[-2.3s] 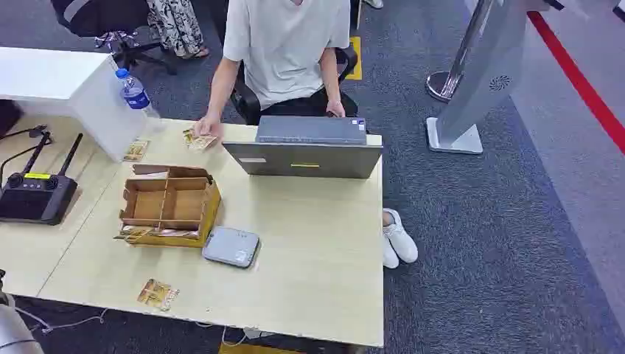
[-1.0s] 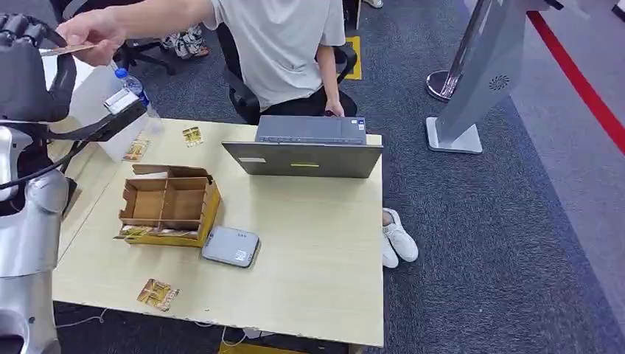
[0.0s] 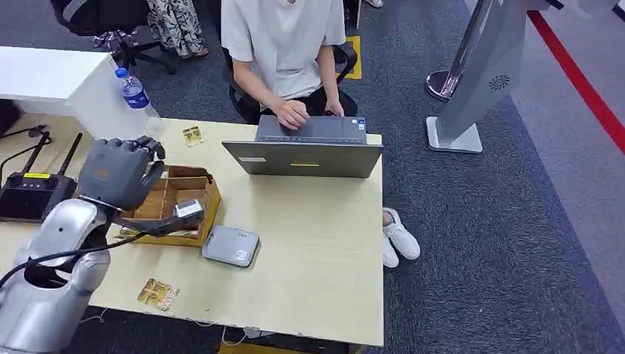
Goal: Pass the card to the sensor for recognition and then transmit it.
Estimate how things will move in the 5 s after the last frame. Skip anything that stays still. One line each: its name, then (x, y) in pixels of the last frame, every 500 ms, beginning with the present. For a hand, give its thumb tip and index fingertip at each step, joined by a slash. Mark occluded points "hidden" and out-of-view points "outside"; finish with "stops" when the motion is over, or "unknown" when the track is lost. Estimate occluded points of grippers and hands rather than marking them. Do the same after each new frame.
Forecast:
yellow printed card: (156, 166) (183, 193) (198, 215) (209, 236) (208, 220) (207, 205) (131, 110) (88, 63) (182, 116) (216, 137) (225, 145)
robot hand: (160, 165)/(162, 155) (185, 200)/(188, 188) (196, 220)/(201, 209) (205, 238)/(210, 226) (206, 224)/(211, 212) (208, 211)/(212, 199) (127, 115)/(129, 103) (89, 71)/(84, 52) (118, 110)/(111, 43) (139, 190)/(146, 124) (150, 263)/(170, 209)
human hand on the left: (307, 114)/(305, 122) (313, 114)/(312, 125) (315, 115)/(314, 126) (315, 115)/(314, 126) (314, 114)/(313, 124) (312, 112)/(311, 121) (175, 94)/(174, 117) (102, 62)/(101, 75) (186, 114)/(181, 120) (208, 125)/(202, 132) (213, 114)/(204, 127)

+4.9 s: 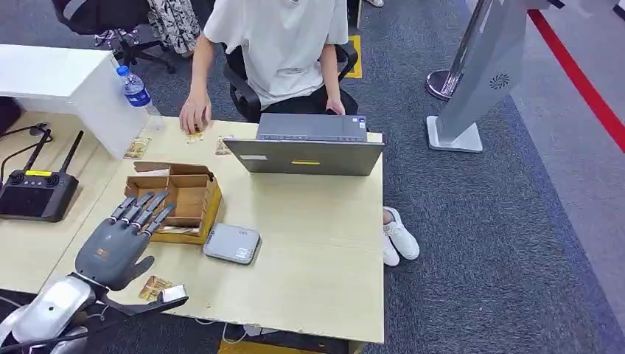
yellow printed card: (194, 133) (208, 136) (219, 142) stops
yellow printed card: (176, 231) (176, 231) (176, 231) (176, 231) (176, 230) (177, 227) (177, 225) (174, 211) (166, 181) (133, 92) (123, 53)
robot hand: (151, 259)/(174, 205) (159, 260)/(174, 206) (167, 253)/(176, 198) (164, 236)/(166, 180) (163, 235)/(165, 183) (167, 231)/(169, 194) (171, 228)/(174, 205) (172, 214)/(175, 201) (166, 184)/(169, 173) (130, 95)/(132, 83) (116, 49)/(114, 19)
human hand on the left: (208, 121)/(201, 130) (221, 126)/(213, 137) (230, 137)/(222, 146) (236, 135)/(223, 145) (236, 134)/(223, 148) (236, 134)/(223, 147) (236, 134)/(223, 146) (230, 129)/(221, 144) (214, 118)/(215, 139) (155, 64)/(157, 95) (126, 47)/(122, 69)

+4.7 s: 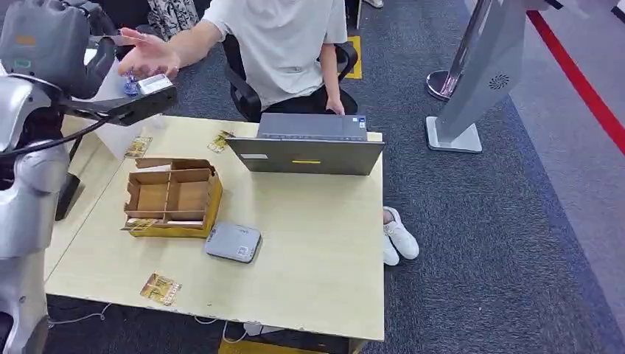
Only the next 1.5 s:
yellow printed card: (113, 40) (129, 62) (158, 164) (179, 217)
robot hand: (107, 44)/(109, 30) (121, 52)/(117, 12) outside outside
human hand on the left: (121, 31)/(120, 67) (130, 57)/(123, 70) (157, 155)/(152, 169) (183, 207)/(179, 224)

